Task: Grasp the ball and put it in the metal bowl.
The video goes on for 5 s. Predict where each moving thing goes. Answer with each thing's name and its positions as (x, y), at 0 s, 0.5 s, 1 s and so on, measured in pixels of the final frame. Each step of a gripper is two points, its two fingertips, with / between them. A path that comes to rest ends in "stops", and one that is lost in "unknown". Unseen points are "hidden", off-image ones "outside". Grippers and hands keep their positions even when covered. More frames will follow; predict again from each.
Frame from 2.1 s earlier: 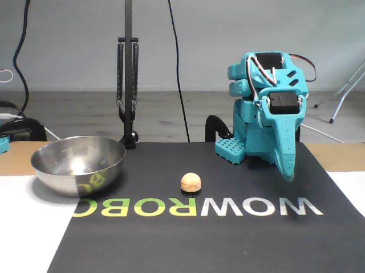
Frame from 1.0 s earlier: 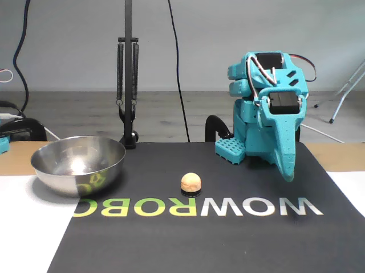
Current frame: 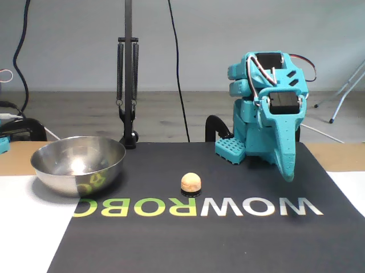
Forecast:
gripper: (288, 177)/(288, 177) (288, 177)/(288, 177) (288, 177)/(288, 177) (285, 178)/(285, 178) (274, 155)/(274, 155) (271, 130)/(271, 130) (274, 141)/(274, 141) (264, 156)/(264, 156) (252, 158)/(252, 158) (250, 157)/(250, 157) (245, 149)/(245, 149)

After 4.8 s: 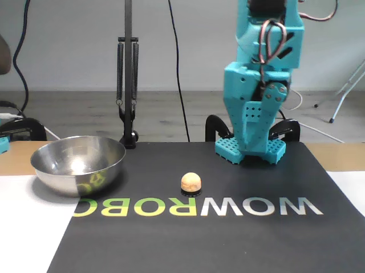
gripper: (248, 151)/(248, 151) (241, 145)/(241, 145) (231, 152)/(231, 152) (214, 151)/(214, 151) (203, 148)/(203, 148) (199, 152)/(199, 152) (195, 162)/(195, 162) (198, 167)/(198, 167) (198, 167)/(198, 167) (195, 167)/(202, 170) (189, 169)/(199, 173)

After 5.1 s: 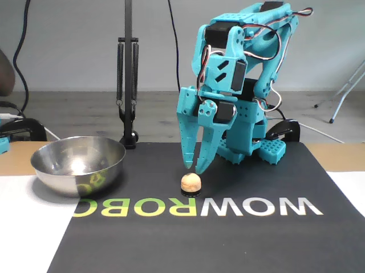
gripper: (189, 169)/(203, 174) (189, 169)/(210, 177) (189, 169)/(210, 177) (189, 163)/(209, 171) (189, 164)/(209, 172) (190, 163)/(221, 176) (189, 162)/(219, 176) (189, 162)/(219, 176) (188, 168)/(218, 182) stops

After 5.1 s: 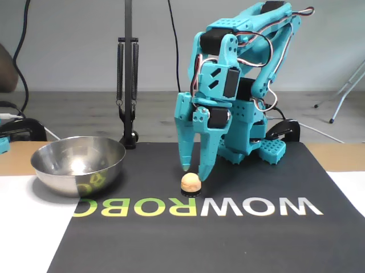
gripper: (187, 170)/(217, 185) (190, 175)/(220, 191) (187, 176)/(217, 191) (188, 177)/(218, 192) (182, 177)/(211, 193) (182, 177)/(211, 193) (181, 179)/(196, 187) (181, 179)/(196, 187) (184, 179)/(205, 191) (186, 180)/(208, 192) (187, 180)/(212, 193)

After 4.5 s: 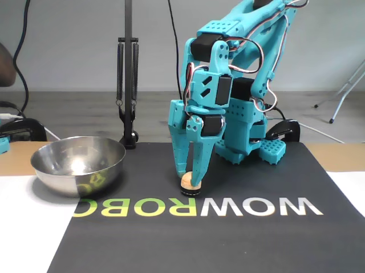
wooden ball with black base: (191, 183) (194, 181) (196, 179) (195, 176) (189, 164) (175, 146) (147, 137) (115, 133) (92, 135) (83, 141) (83, 144)
gripper: (186, 180)/(208, 192) (187, 180)/(212, 193) (193, 181)/(220, 196) (193, 182)/(217, 195) (188, 171)/(212, 183) (175, 148)/(195, 160) (143, 141)/(148, 152) (117, 138)/(97, 145) (95, 142)/(70, 149) (88, 147)/(55, 150) (89, 150)/(56, 154)

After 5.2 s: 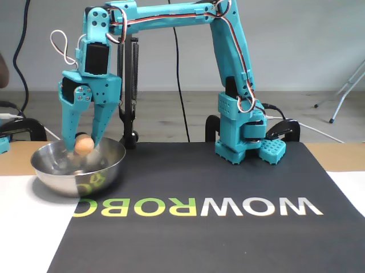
wooden ball with black base: (83, 144) (84, 146) (84, 148) (82, 155) (80, 162) (81, 165) stops
gripper: (89, 150)/(56, 153) (90, 151)/(54, 156) (90, 151)/(53, 156) (90, 150)/(48, 155) (90, 151)/(68, 154) (89, 150)/(86, 150) (92, 155)/(88, 156) (121, 155)/(118, 156) (170, 158)/(168, 158) (246, 167)/(246, 168) (295, 169)/(297, 169)

